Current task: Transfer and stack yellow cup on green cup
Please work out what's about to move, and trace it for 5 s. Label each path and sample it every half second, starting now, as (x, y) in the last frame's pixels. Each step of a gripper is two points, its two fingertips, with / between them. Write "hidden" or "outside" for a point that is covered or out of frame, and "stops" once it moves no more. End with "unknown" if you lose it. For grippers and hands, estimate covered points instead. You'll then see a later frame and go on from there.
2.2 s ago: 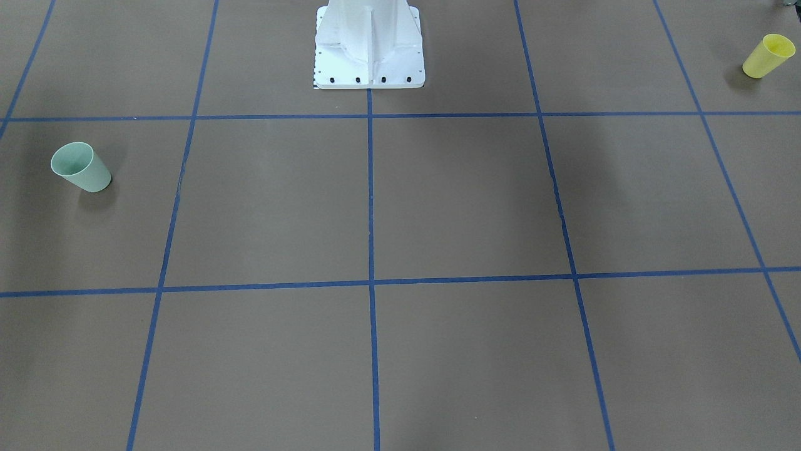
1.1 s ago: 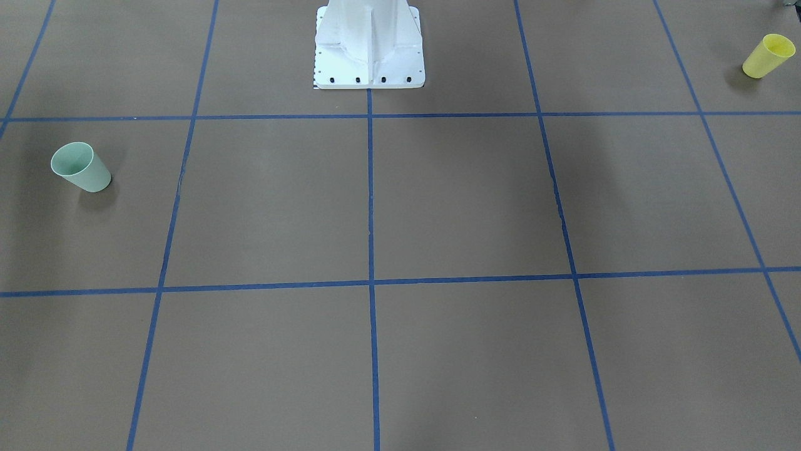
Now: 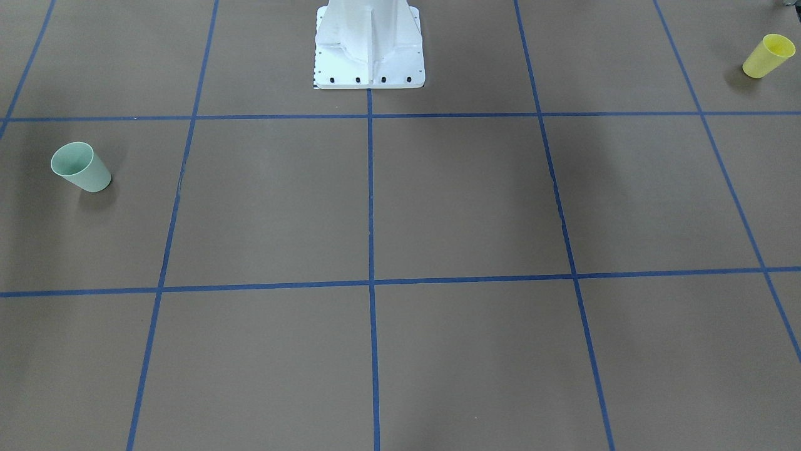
robot's left gripper: outside outside outside/(778, 187) (778, 174)/(740, 191) (734, 149)/(710, 180) (748, 118)/(739, 154) (742, 83)/(751, 119) (751, 70)/(770, 101) (741, 67)/(761, 95) (742, 60)/(763, 86) (751, 57)/(773, 82)
robot's right gripper: outside outside outside outside outside outside outside outside (2, 231)/outside stops

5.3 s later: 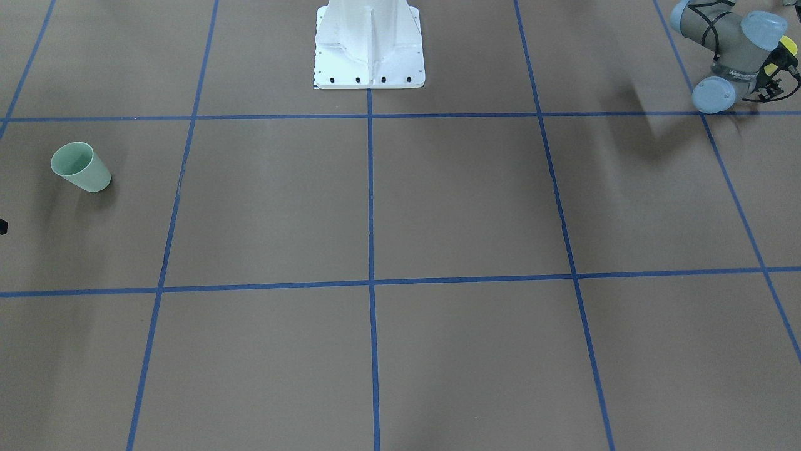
robot's left gripper: (755, 56)/(777, 81) (752, 54)/(775, 78) (753, 49)/(777, 72) (755, 47)/(779, 69) (757, 47)/(782, 69) (761, 49)/(781, 65) (788, 39)/outside outside outside outside outside

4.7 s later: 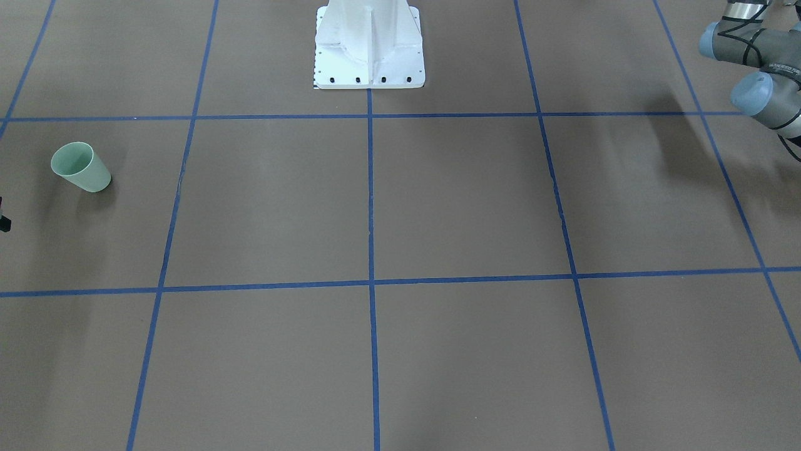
yellow cup: hidden hidden (759, 304) (612, 292) (465, 279) (357, 248) (285, 218) (250, 208) (234, 209) (253, 220) (272, 230)
robot's left gripper: outside outside (773, 316)/(753, 336) (635, 347)/(600, 358) (470, 315)/(430, 310) (364, 274)/(329, 257) (283, 236)/(253, 213) (244, 227)/(223, 205) (249, 241)/(225, 220) (265, 258)/(239, 235) (291, 265)/(265, 241)
robot's right gripper: (9, 228)/outside (7, 234)/outside (11, 239)/outside (11, 241)/outside (12, 241)/outside (16, 242)/outside (24, 245)/outside (50, 247)/outside (152, 244)/(102, 251) (216, 230)/(167, 239) (230, 213)/(181, 224)

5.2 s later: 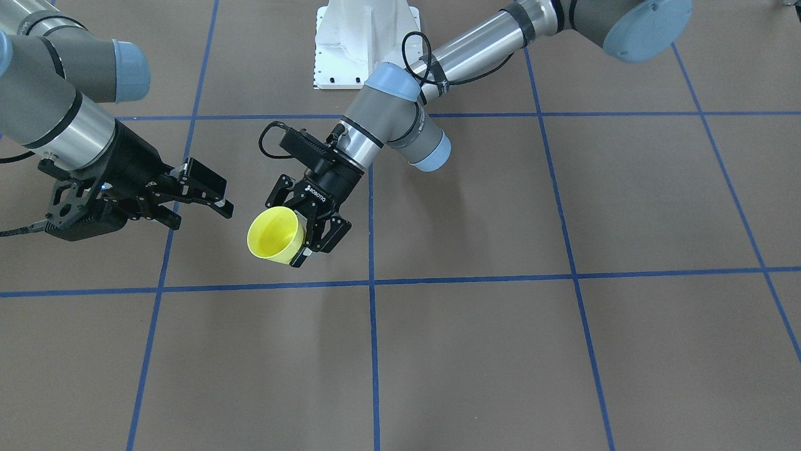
yellow cup: (278, 233) (272, 227) (267, 226) (263, 225) (264, 224) (265, 222) (264, 215) (223, 205) (170, 195) (121, 182) (73, 169)
robot's left gripper: (292, 264)/(266, 241) (286, 258)/(261, 235) (282, 256)/(257, 233) (276, 254)/(251, 230) (276, 254)/(251, 230) (276, 253)/(250, 228) (280, 248)/(246, 216) (281, 247)/(246, 216) (287, 254)/(251, 224) (354, 304)/(310, 277) (501, 370)/(448, 354)
robot's right gripper: (230, 213)/(182, 224) (233, 221)/(185, 229) (252, 227)/(206, 233) (256, 228)/(220, 232) (254, 227)/(232, 230) (247, 226)/(244, 226) (247, 223)/(244, 224) (217, 210)/(215, 211) (138, 199)/(136, 199) (66, 188)/(65, 188) (21, 182)/(19, 182)

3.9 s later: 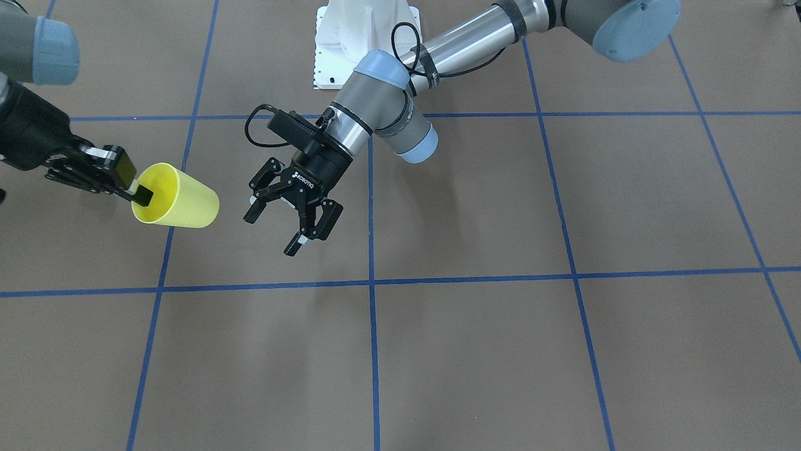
yellow cup: (176, 197) (128, 184) (79, 171) (31, 158) (36, 145) (42, 145) (47, 147) (51, 148) (54, 149) (60, 152) (72, 159)
robot's left gripper: (286, 252)/(249, 222) (335, 293)/(292, 265) (486, 364)/(433, 347) (592, 376)/(538, 369) (615, 339)/(565, 333) (612, 321)/(563, 316) (610, 319)/(561, 314) (603, 315)/(555, 309) (594, 307)/(546, 302) (591, 303)/(544, 297) (624, 263)/(579, 252)
robot's right gripper: (152, 201)/(150, 201) (72, 188)/(71, 188) (28, 185)/(26, 185) (2, 156)/outside (6, 143)/(4, 143) (18, 144)/(16, 144) (23, 146)/(21, 146) (28, 147)/(26, 147) (31, 148)/(29, 148) (36, 149)/(23, 149) (49, 164)/outside

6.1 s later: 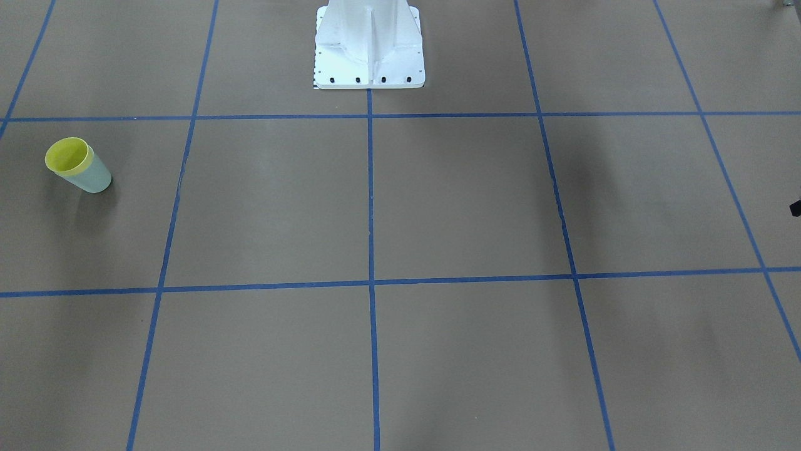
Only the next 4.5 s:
robot's left gripper: outside/(793, 213) outside outside outside outside outside outside outside outside outside

